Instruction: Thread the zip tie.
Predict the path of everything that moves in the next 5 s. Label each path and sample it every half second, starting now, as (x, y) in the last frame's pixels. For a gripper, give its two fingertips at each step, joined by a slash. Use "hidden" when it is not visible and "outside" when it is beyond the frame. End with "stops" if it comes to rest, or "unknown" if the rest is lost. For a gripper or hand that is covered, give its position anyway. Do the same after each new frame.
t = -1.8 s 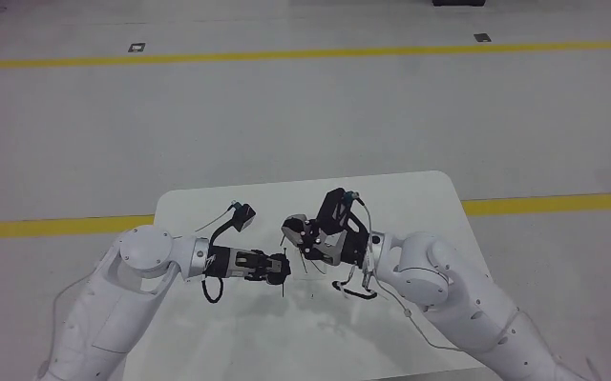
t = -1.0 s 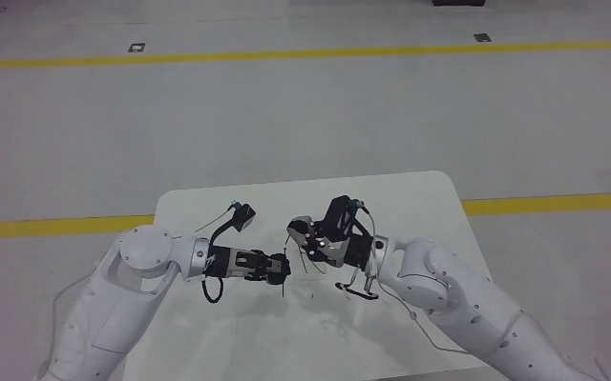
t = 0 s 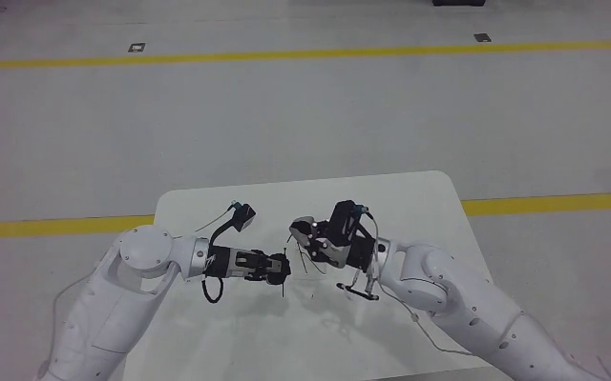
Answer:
black zip tie: (300, 227) (301, 230) (301, 232) (301, 234) (302, 235) (302, 235) (301, 236) (301, 238) stops
robot's right gripper: (289, 227)/(290, 226) (290, 229)/(290, 228) (292, 232)/(293, 232) (292, 235)/(292, 234) (291, 235)/(292, 234) (291, 234)/(291, 233) (290, 234)/(290, 234) (289, 237)/(289, 237) (289, 240)/(290, 239) stops

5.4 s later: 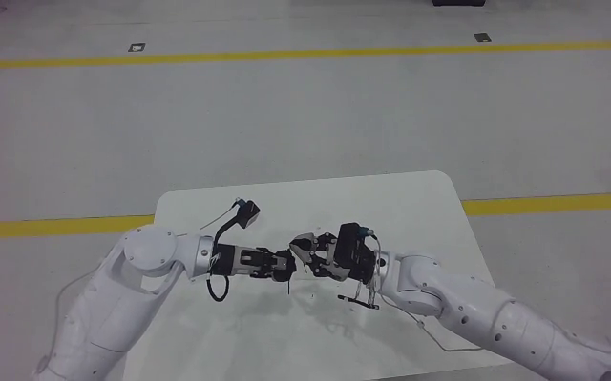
black zip tie: (289, 271) (290, 270) (289, 268) (289, 265) (290, 258) (289, 245) (288, 237) (288, 236) (287, 237) (290, 240) (291, 242)
black zip tie: (302, 242) (299, 242) (294, 242) (292, 238) (292, 229) (285, 213) (282, 203) (282, 203) (282, 203) (284, 207) (285, 210)
robot's left gripper: (296, 266)/(296, 266) (297, 265)/(297, 265) (296, 265)/(296, 264) (296, 258)/(296, 258) (300, 256)/(300, 256) (297, 236)/(297, 235) (296, 231)/(295, 230) (295, 228)/(295, 228) (295, 229)/(295, 229) (299, 234)/(299, 234) (300, 236)/(299, 235)
robot's right gripper: (289, 242)/(289, 242) (289, 242)/(290, 241) (286, 259)/(299, 225) (309, 260)/(333, 204) (315, 253)/(344, 198) (317, 254)/(346, 201) (311, 249)/(340, 196) (305, 245)/(332, 191) (298, 229)/(313, 198) (294, 228)/(306, 203) (294, 225)/(302, 207)

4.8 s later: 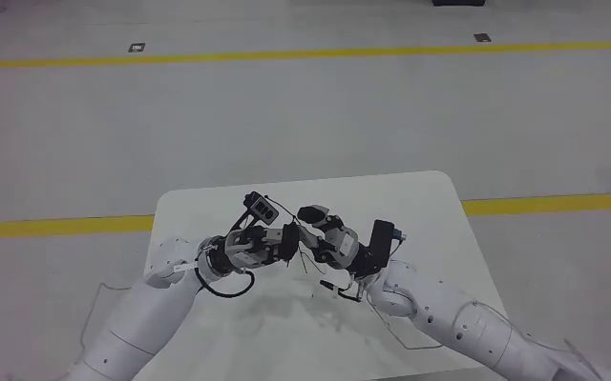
black zip tie: (285, 210) (287, 211) (289, 213) (289, 211) (291, 210) (293, 214) (295, 219) (297, 225) (299, 221) (293, 225) (283, 228)
robot's right gripper: (293, 226)/(303, 206) (293, 225)/(300, 208) (293, 221)/(298, 211) (294, 216)/(295, 216) (294, 219)/(295, 218) (294, 224)/(294, 224) (295, 228)/(295, 227) (294, 229)/(295, 228) (293, 229)/(293, 228) (303, 243)/(327, 204) (313, 243)/(343, 199)

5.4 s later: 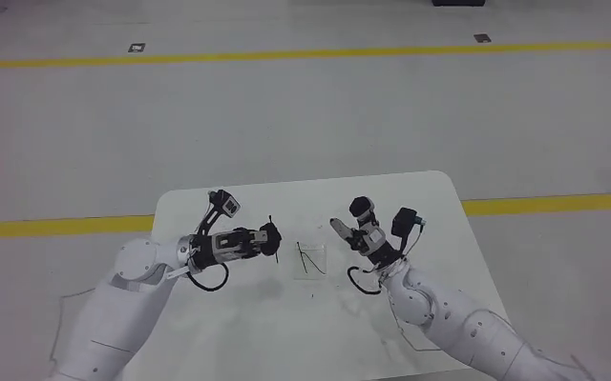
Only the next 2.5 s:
black zip tie: (274, 240) (260, 233) (246, 225) (237, 221) (228, 218) (228, 218)
black zip tie: (274, 230) (259, 224) (244, 219) (233, 216) (224, 212) (224, 212)
robot's left gripper: (280, 235)/(280, 234) (274, 233)/(274, 233) (251, 219)/(251, 219) (236, 215)/(236, 215) stops
robot's right gripper: (331, 221)/(358, 199) (340, 211)/(363, 198) (362, 198)/(377, 203) (373, 192)/(383, 202) stops

